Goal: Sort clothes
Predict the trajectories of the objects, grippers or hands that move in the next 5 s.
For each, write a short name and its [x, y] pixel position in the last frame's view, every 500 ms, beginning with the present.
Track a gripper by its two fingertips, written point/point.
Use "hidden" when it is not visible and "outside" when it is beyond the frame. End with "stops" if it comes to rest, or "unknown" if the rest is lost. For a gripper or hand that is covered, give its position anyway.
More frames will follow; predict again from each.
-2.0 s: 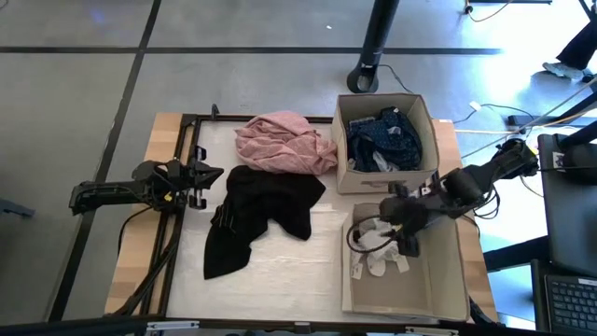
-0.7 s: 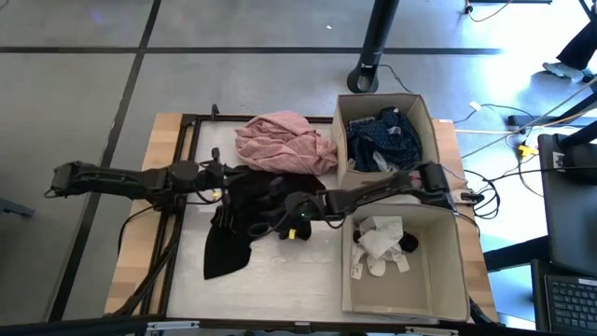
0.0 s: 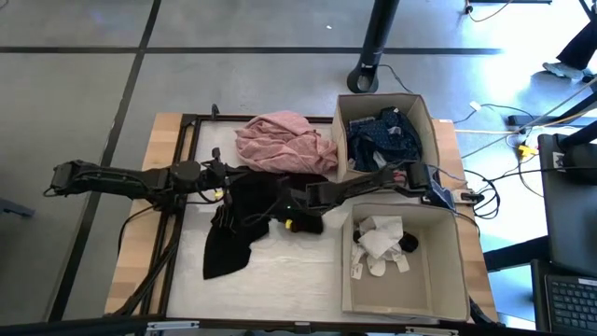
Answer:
black striped sock: [225, 217] [228, 217] [228, 217] [234, 220] [256, 233] [257, 233] [257, 233] [257, 233] [257, 233] [257, 231] [263, 223]
large black garment: [259, 213] [264, 214] [264, 214] [269, 217] [286, 225] stops
robot's right gripper: [278, 211]/[275, 200] [293, 203]/[290, 191] [250, 207]/[250, 194] [260, 215]/[257, 204] [288, 214]/[282, 204] [267, 234]/[260, 225] [267, 235]/[259, 227] [265, 228]/[257, 222] [265, 235]/[257, 229] [260, 239]/[255, 235] [260, 228]/[259, 227]

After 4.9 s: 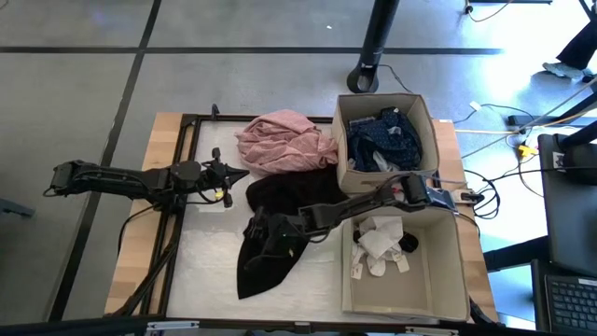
black striped sock: [257, 227] [285, 208] [321, 216] [356, 224] [368, 228] stops
robot's right gripper: [258, 231]/[257, 230] [284, 212]/[283, 211] [341, 204]/[341, 203] [381, 223]/[380, 221] [386, 226]/[385, 219] [365, 236]/[361, 212] [315, 210]/[311, 185] [300, 205]/[295, 184] [292, 211]/[287, 193] [294, 213]/[290, 201] [295, 208]/[294, 206]

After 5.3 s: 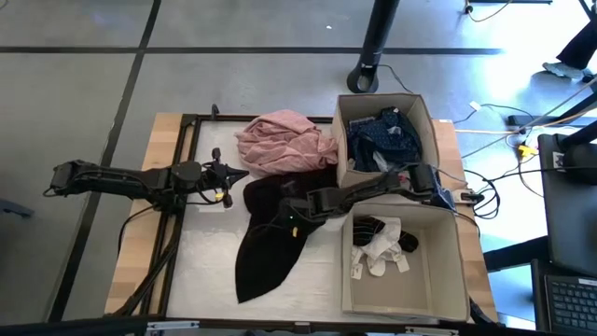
large black garment: [283, 227] [282, 227] [289, 220] [330, 184] [371, 148] [403, 125] [405, 157] [384, 181] [371, 198] [367, 203] [368, 206]
robot's right gripper: [288, 209]/[287, 208] [288, 184]/[288, 183] [305, 161]/[305, 160] [342, 124]/[343, 122] [419, 70]/[421, 67] [472, 49]/[478, 43] [460, 105]/[464, 100] [424, 151]/[427, 147] [391, 196]/[392, 193] [383, 224]/[382, 222] [384, 234]/[384, 226]

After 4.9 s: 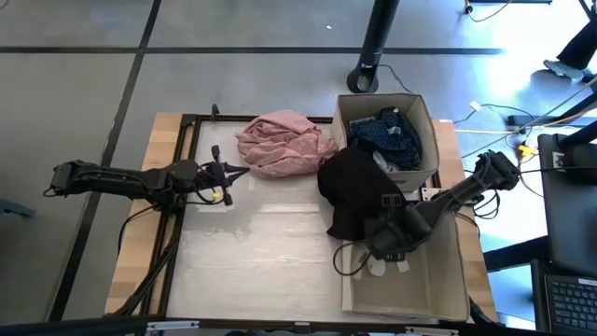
large black garment: [368, 205] [369, 209] [370, 217] [370, 217] [370, 217] [369, 218] [364, 223] [366, 234] [367, 242] stops
robot's right gripper: [384, 230]/[383, 225] [380, 250]/[379, 229] [352, 193]/[357, 171] [346, 193]/[350, 173] [347, 190]/[347, 179] [352, 177]/[352, 176] [345, 185]/[345, 185] [382, 204]/[382, 204] [398, 224]/[398, 224] [407, 235]/[407, 235] [419, 240]/[419, 237]

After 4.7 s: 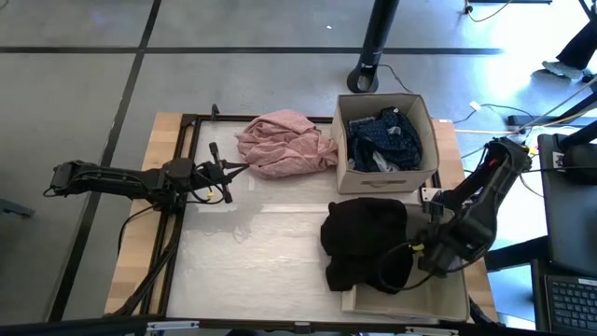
large black garment: [369, 245] [370, 245] [370, 245] [369, 245] [366, 245] [367, 244] [371, 246] [381, 253] [397, 259] stops
robot's right gripper: [416, 238]/[416, 238] [420, 250]/[422, 240] [387, 237]/[387, 220] [362, 255]/[359, 238] [358, 247]/[355, 234] [362, 227]/[362, 226] [383, 235]/[383, 233] [410, 265]/[410, 264] [444, 265]/[445, 263] [432, 272]/[435, 262] [383, 244]/[387, 223]

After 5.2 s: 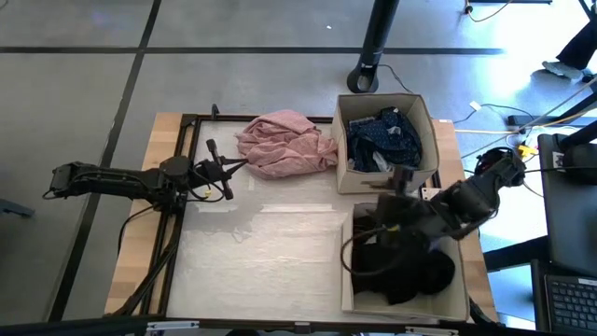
pink garment: [285, 146] [285, 146] [285, 146] [285, 146] [285, 147] [282, 145] [279, 141] [282, 130] [312, 97] [351, 83] [390, 68]
robot's right gripper: [367, 212]/[371, 190] [322, 180]/[323, 162] [292, 174]/[291, 158] [298, 163]/[299, 149] [296, 168]/[296, 162] [294, 177]/[294, 176] [280, 156]/[280, 156] [289, 111]/[289, 111] [334, 57]/[334, 56] outside outside

